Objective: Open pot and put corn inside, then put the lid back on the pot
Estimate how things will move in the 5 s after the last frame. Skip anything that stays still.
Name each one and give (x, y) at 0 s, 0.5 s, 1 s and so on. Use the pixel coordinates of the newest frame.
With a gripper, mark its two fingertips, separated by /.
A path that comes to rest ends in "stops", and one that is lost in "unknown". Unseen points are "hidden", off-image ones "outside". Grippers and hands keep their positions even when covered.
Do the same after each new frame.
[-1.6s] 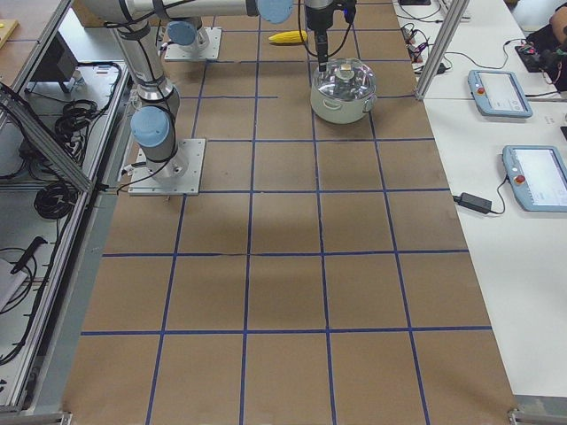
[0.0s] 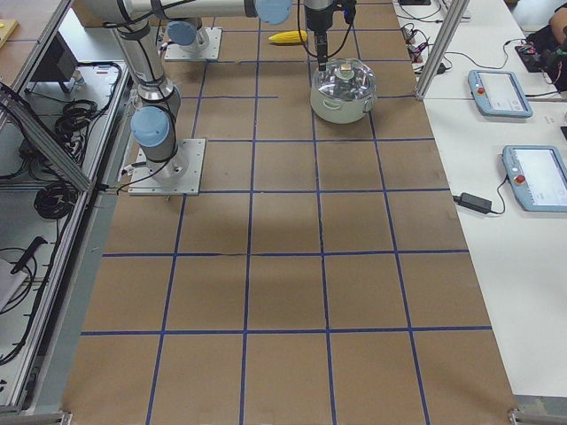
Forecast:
robot's right gripper: (320, 53)/(323, 71) (317, 53)/(319, 71) (315, 53)/(317, 70) (321, 48)/(324, 65) (336, 43)/(340, 59) (344, 52)/(349, 67) (344, 60)/(349, 75) (344, 64)/(349, 78) (346, 66)/(349, 74) (348, 65)/(351, 73) (357, 61)/(361, 69)

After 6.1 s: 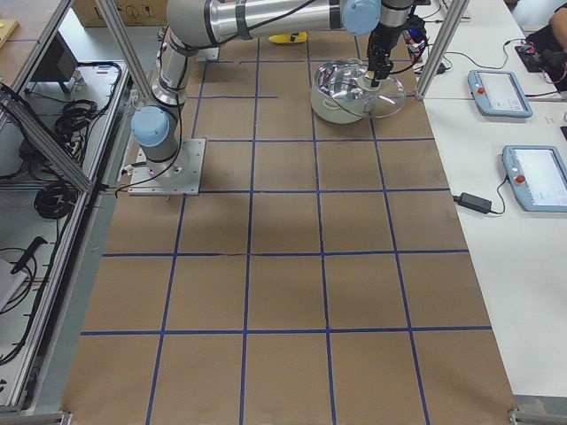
glass pot lid: (367, 94) (368, 94) (370, 94) (372, 95) (373, 95) (373, 95) (372, 93) (369, 88) (359, 68) (353, 62) (352, 68)
yellow corn cob: (288, 37) (298, 37) (308, 37) (318, 36) (333, 47) (339, 62) (341, 78) (343, 91) stops
robot's left gripper: (290, 29)/(291, 38) (290, 35)/(291, 40) (298, 29)/(298, 33) (317, 32)/(319, 37) (337, 43)/(338, 46) (343, 63)/(344, 66) (345, 60)/(348, 68) (342, 43)/(346, 53) (313, 8)/(314, 19) outside outside
robot's right gripper: (370, 76)/(375, 86) (371, 78)/(375, 88) (372, 78)/(376, 88) (375, 76)/(379, 87) (377, 77)/(381, 88) (376, 78)/(381, 88) (375, 78)/(379, 88) (374, 73)/(378, 83) (363, 53)/(366, 62) (355, 49)/(358, 57) (359, 53)/(361, 61)

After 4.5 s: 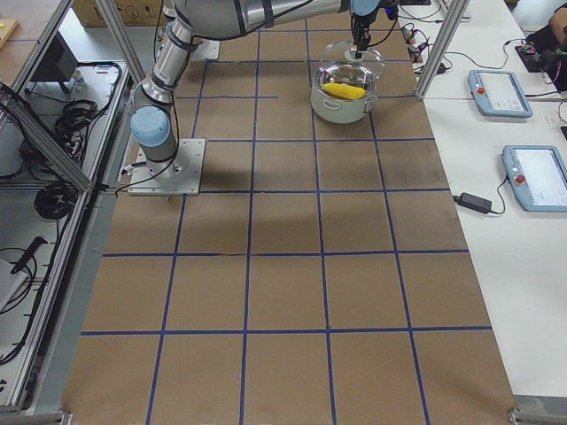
glass pot lid: (353, 62) (352, 69) (351, 75) (350, 76) (349, 76) stops
robot's right gripper: (355, 50)/(358, 58) (359, 54)/(361, 61) (356, 63)/(358, 71) (355, 63)/(357, 71) (353, 65)/(355, 72) (353, 64)/(355, 72) (351, 65)/(353, 73) stops

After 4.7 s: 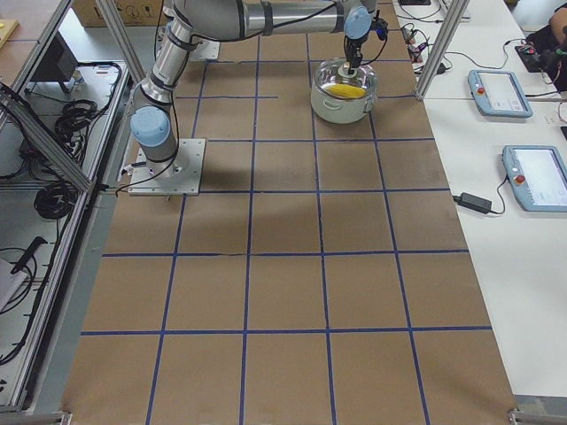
robot's right gripper: (348, 66)/(350, 74) (347, 66)/(349, 74) (346, 67)/(348, 75) (346, 68)/(348, 75) (346, 67)/(348, 75) (346, 65)/(348, 74) (356, 58)/(360, 73) (367, 53)/(373, 69) (359, 55)/(367, 71) (337, 52)/(343, 71) (313, 50)/(317, 69)

